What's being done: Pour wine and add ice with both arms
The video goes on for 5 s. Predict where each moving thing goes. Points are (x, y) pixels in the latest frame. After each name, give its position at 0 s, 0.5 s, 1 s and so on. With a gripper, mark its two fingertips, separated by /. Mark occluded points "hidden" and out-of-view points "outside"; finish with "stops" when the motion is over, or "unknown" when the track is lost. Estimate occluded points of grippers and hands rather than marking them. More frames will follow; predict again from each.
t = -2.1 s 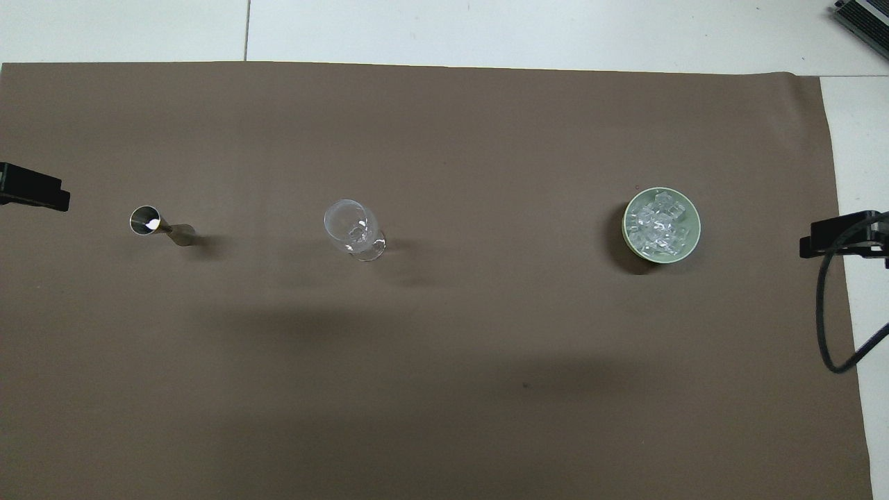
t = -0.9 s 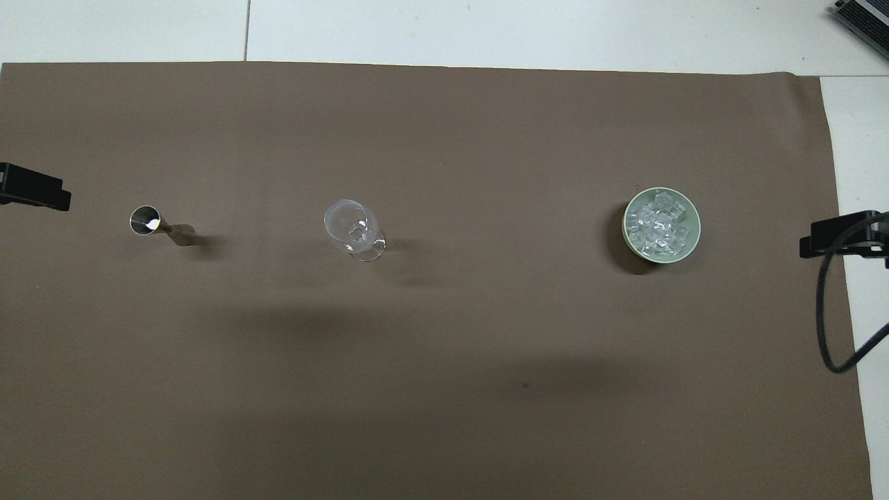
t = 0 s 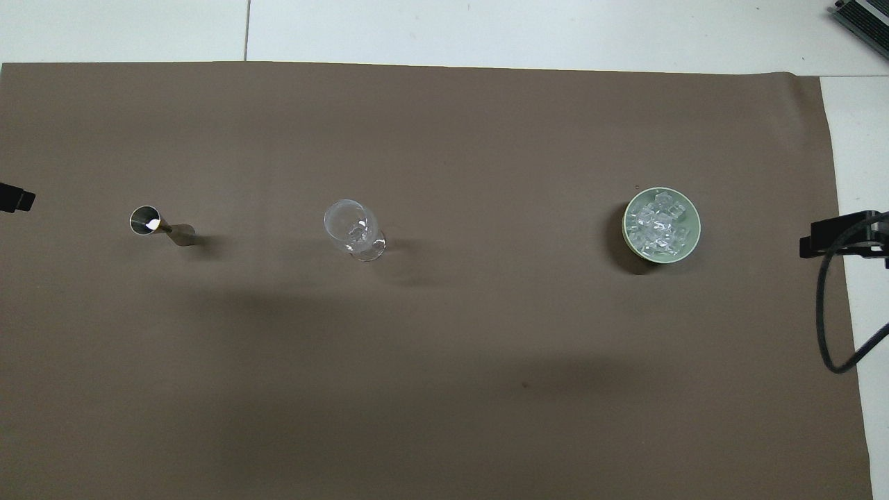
robot's left gripper: (28, 202)/outside (12, 211)/outside (29, 218)/(4, 173) (47, 237)/(42, 190) (96, 247)/(101, 200) (102, 247)/(104, 199) (123, 245)/(126, 198) (138, 245)/(140, 198) (146, 246)/(147, 198) (156, 248)/(158, 202) (164, 244)/(165, 205)

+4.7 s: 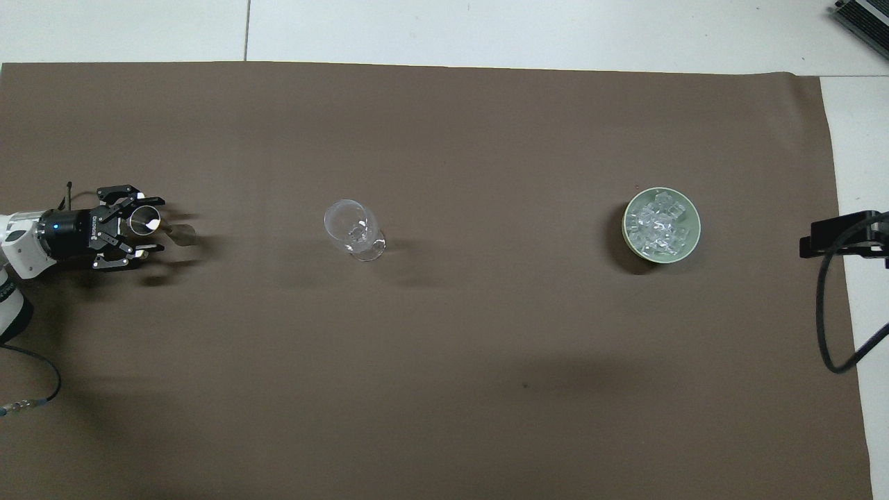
metal jigger: (163, 226) (163, 226) (163, 226) (163, 227) (162, 227) (157, 219) (163, 202) (208, 194) (246, 197) (267, 195) (280, 195)
robot's left gripper: (161, 246)/(162, 204) (166, 244)/(166, 206) (169, 241)/(169, 211) (172, 237)/(173, 219) (174, 235)/(174, 223) (177, 229)/(178, 216) (176, 213)/(177, 199) (227, 206)/(228, 193) (269, 211)/(270, 198) (282, 208)/(282, 194) (294, 207)/(295, 193)

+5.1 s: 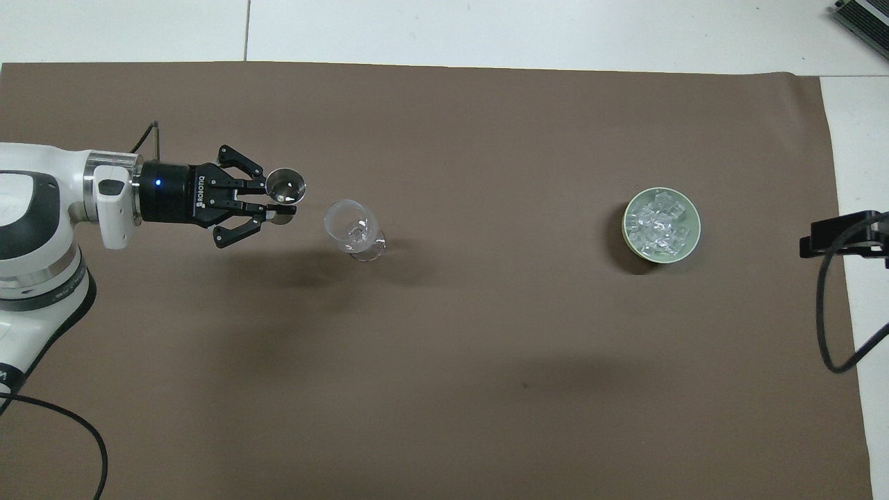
metal jigger: (283, 196) (287, 202) (291, 205) (287, 203) (295, 206) (297, 207) (296, 203) (298, 204) (299, 208) (301, 211) (304, 214)
robot's left gripper: (295, 208)/(295, 194) (293, 216)/(293, 202) (298, 218)/(298, 205) (291, 216)/(291, 202) (300, 219)/(301, 205) (301, 220)/(302, 207) (301, 218)/(301, 205) (303, 216)/(302, 203) (300, 218)/(300, 205) (299, 221)/(299, 208) (305, 226)/(305, 213)

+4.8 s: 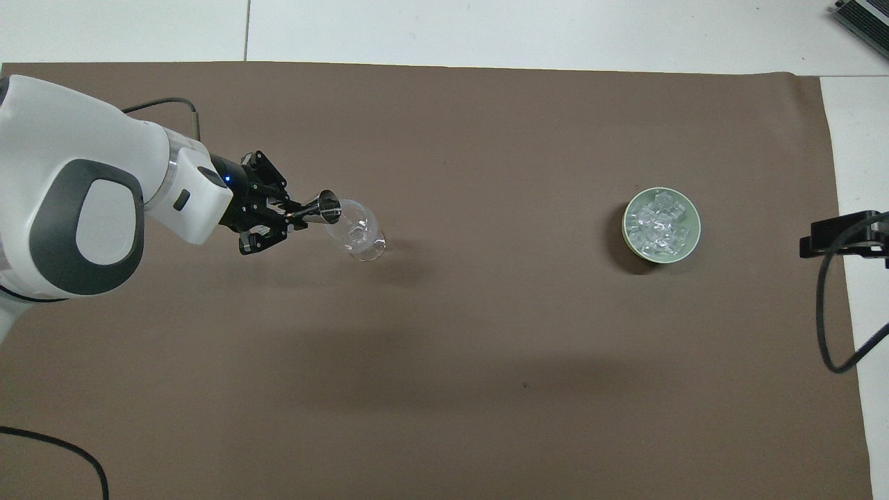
metal jigger: (304, 214) (304, 214) (301, 211) (300, 209) (302, 211) (298, 211) (293, 208) (297, 210) (296, 210) (297, 210) (265, 199)
robot's left gripper: (304, 225)/(303, 212) (303, 225)/(302, 212) (295, 223)/(294, 210) (297, 220)/(294, 207) (300, 223)/(298, 209) (291, 220)/(289, 206) (285, 219)/(283, 205) (288, 219)/(286, 205) (286, 220)/(284, 207) (284, 219)/(282, 205) (275, 215)/(273, 201)

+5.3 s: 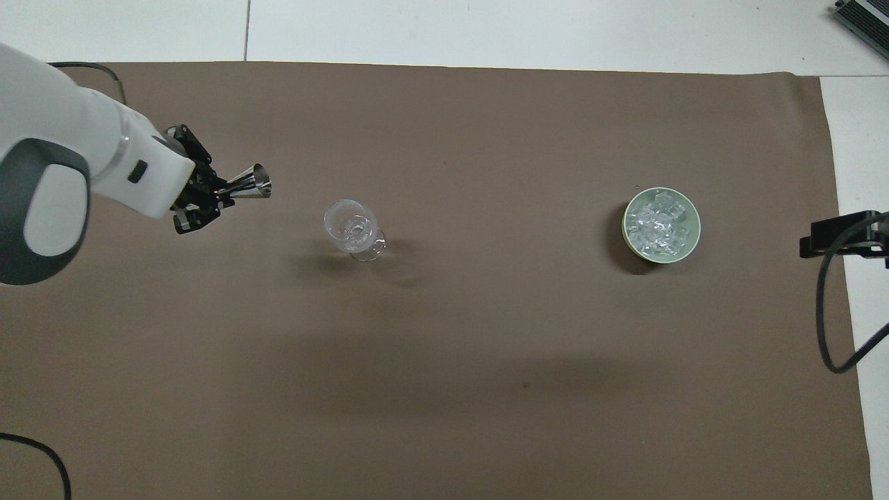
metal jigger: (235, 189) (174, 202) (135, 223) (130, 241) (148, 249) (152, 250) stops
robot's left gripper: (231, 204)/(229, 190) (175, 217)/(175, 204) (149, 234)/(151, 222) (148, 253)/(150, 241) (163, 258)/(165, 247) (166, 258)/(167, 247) (169, 257)/(170, 246) (170, 257)/(170, 244) (159, 265)/(161, 230) (95, 265)/(98, 219) (18, 259)/(27, 206)

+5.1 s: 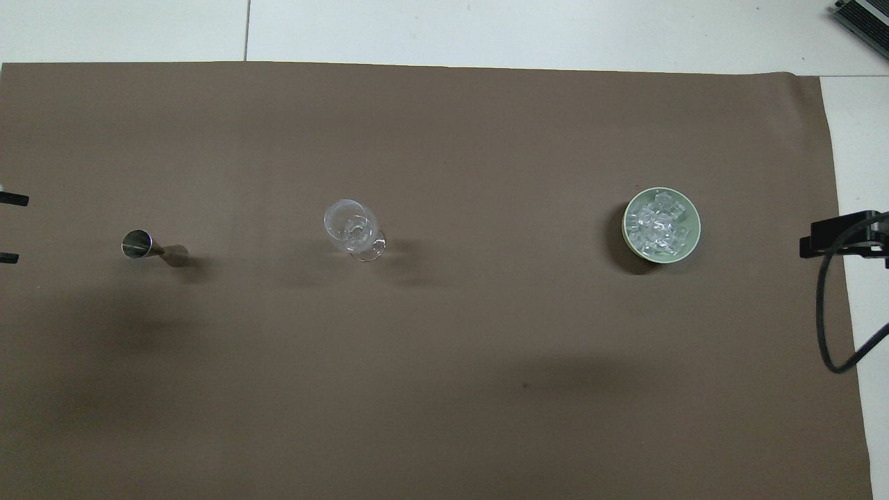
robot's left gripper: (17, 258)/(26, 205) (44, 245)/(34, 196) (70, 225)/(20, 202) (86, 217)/(9, 213) (102, 217)/(16, 217) (102, 219)/(17, 220) (113, 222)/(31, 217) (113, 222)/(31, 215) (110, 210)/(28, 204) stops
robot's right gripper: (886, 259)/(806, 249) (886, 259)/(806, 249) (886, 259)/(806, 249) (886, 259)/(806, 249) (888, 258)/(808, 247) (839, 221)/(765, 220) (740, 200)/(680, 216) (708, 207)/(658, 228) (701, 214)/(654, 232) (687, 221)/(651, 234) (680, 223)/(650, 232)

